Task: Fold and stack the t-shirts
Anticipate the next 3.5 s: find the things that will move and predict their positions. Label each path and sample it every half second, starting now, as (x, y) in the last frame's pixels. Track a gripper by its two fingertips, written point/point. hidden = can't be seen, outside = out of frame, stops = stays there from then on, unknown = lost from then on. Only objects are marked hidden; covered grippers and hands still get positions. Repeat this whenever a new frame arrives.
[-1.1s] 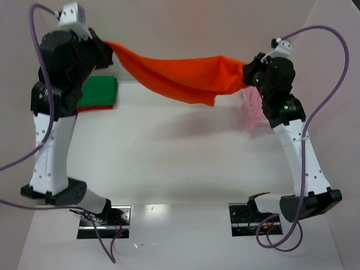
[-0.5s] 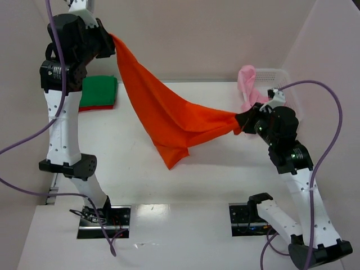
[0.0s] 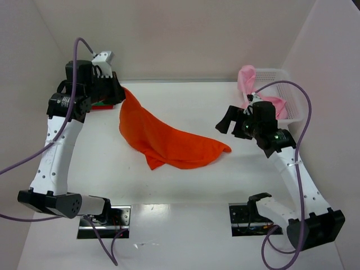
orange t-shirt: (166, 141) (169, 144) (170, 145) (171, 146) (172, 147) (173, 148) (173, 147) (173, 144)
robot's left gripper: (128, 94)/(128, 94) (131, 120)/(131, 120) (128, 129)/(128, 129) (126, 134)/(126, 134) (126, 146)/(126, 146) (127, 148)/(127, 148) (128, 146)/(128, 146) (131, 147)/(131, 147)
robot's right gripper: (216, 126)/(233, 130) (193, 127)/(210, 128) (171, 131)/(186, 126) (161, 127)/(176, 122) (152, 125)/(166, 121) (162, 135)/(162, 135) (175, 114)/(175, 114) (190, 154)/(206, 156)

